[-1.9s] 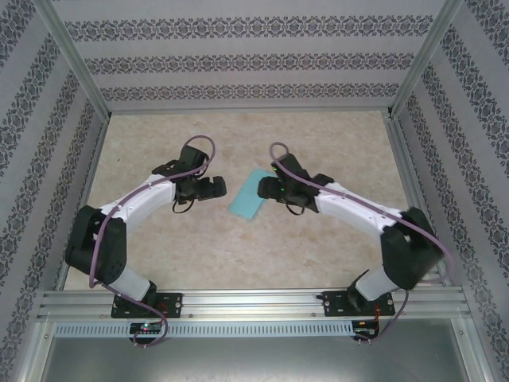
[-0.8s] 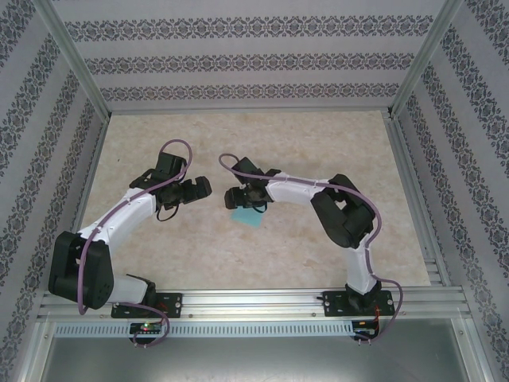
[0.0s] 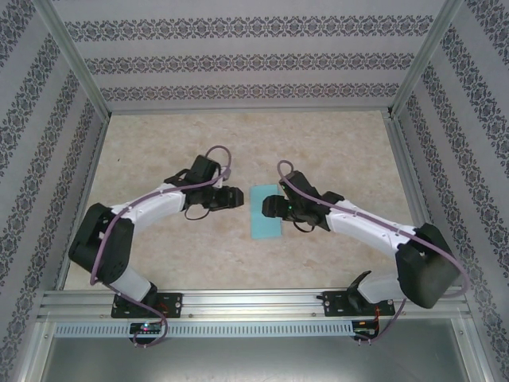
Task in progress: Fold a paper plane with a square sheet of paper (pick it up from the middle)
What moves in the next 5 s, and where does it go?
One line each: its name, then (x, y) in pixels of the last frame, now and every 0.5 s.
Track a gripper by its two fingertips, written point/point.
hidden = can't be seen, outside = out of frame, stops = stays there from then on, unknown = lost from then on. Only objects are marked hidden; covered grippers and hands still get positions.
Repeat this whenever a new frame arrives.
robot's left gripper: (229, 205)/(241, 202) (257, 207)/(263, 207) (255, 208)/(260, 207) (254, 210)/(259, 209) (254, 211)/(258, 210) (255, 211)/(258, 211) (254, 201)/(255, 201) stops
robot's right gripper: (266, 208)/(283, 211) (281, 224)/(294, 231) (275, 227)/(282, 232) (273, 229)/(278, 233) (276, 229)/(278, 230) (269, 222)/(270, 222) (266, 221)/(267, 221) (266, 221)/(266, 221) (263, 218)/(263, 218) (261, 217)/(262, 217) (258, 214)/(259, 215)

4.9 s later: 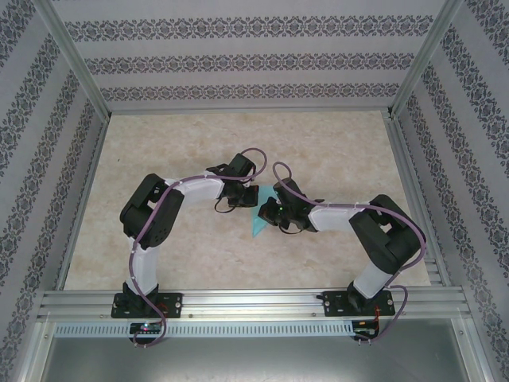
robot's left gripper: (254, 204)/(254, 204) (254, 204)/(254, 204) (254, 204)/(254, 204) (254, 204)/(254, 204) (254, 204)/(254, 204) (249, 202)/(251, 202) (225, 189)/(230, 187) (236, 203)/(236, 203) (250, 217)/(250, 217) stops

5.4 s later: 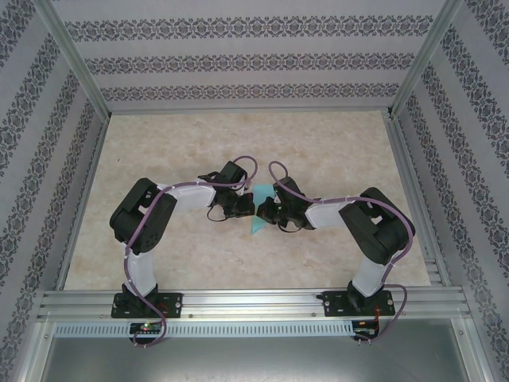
robot's right gripper: (257, 215)/(258, 215) (258, 215)/(258, 215) (259, 215)/(259, 215) (265, 207)/(265, 207) (269, 217)/(269, 217) (270, 216)/(271, 216) (267, 211)/(267, 211) (274, 212)/(274, 212) (282, 208)/(282, 208) (264, 218)/(264, 218) (257, 222)/(258, 222)

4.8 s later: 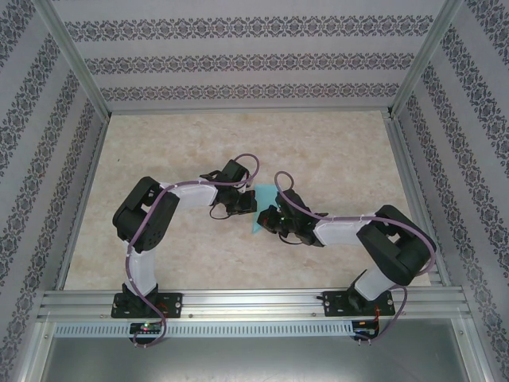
robot's left gripper: (254, 211)/(254, 211) (254, 211)/(254, 211) (254, 211)/(254, 211) (254, 211)/(254, 211) (254, 211)/(254, 211) (254, 211)/(254, 211) (254, 211)/(254, 211) (253, 211)/(255, 210) (254, 219)/(258, 219) (257, 229)/(257, 229) (255, 228)/(255, 228)
robot's right gripper: (258, 221)/(258, 221) (257, 225)/(257, 225) (255, 224)/(256, 224) (253, 232)/(253, 232) (253, 233)/(253, 233) (257, 225)/(257, 225) (265, 213)/(265, 213) (268, 219)/(269, 219) stops

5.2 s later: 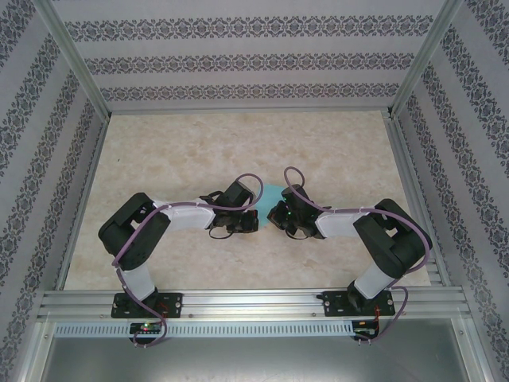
robot's left gripper: (255, 228)/(255, 228) (253, 229)/(253, 229) (252, 231)/(252, 231) (247, 236)/(247, 236) (253, 229)/(253, 229) (257, 222)/(257, 222) (258, 224)/(258, 224) stops
robot's right gripper: (270, 218)/(270, 218) (270, 218)/(270, 218) (269, 217)/(269, 217) (269, 217)/(269, 217) (273, 215)/(274, 215) (273, 215)/(274, 215) (270, 217)/(270, 217) (266, 216)/(266, 216) (263, 220)/(263, 220) (278, 213)/(278, 213) (289, 206)/(291, 207)

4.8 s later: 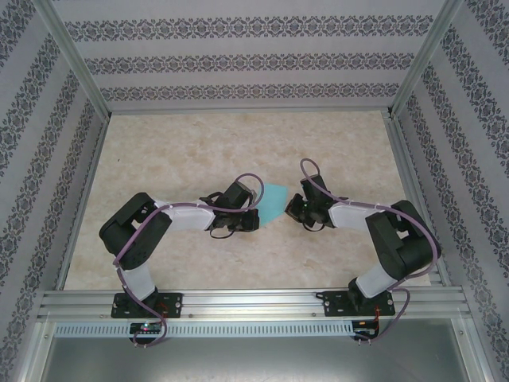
light blue paper sheet: (270, 205) (269, 206) (269, 207) (268, 207) (264, 208) (259, 209) (260, 207) stops
robot's left gripper: (256, 226)/(256, 226) (261, 215)/(261, 215) (256, 216)/(256, 216) (255, 215)/(255, 215) (249, 214)/(253, 214) (225, 205)/(243, 209) (236, 205)/(251, 216) (244, 211)/(254, 224) (248, 215)/(254, 225) (248, 217)/(252, 222) (251, 221)/(253, 223)
robot's right gripper: (287, 212)/(287, 212) (286, 204)/(292, 211) (276, 210)/(283, 217) (272, 209)/(277, 214) (270, 214)/(270, 214) (259, 209)/(259, 209) (266, 209)/(266, 209) (266, 208)/(266, 209) (263, 206)/(264, 208) (261, 200)/(267, 206) (268, 201)/(276, 209)

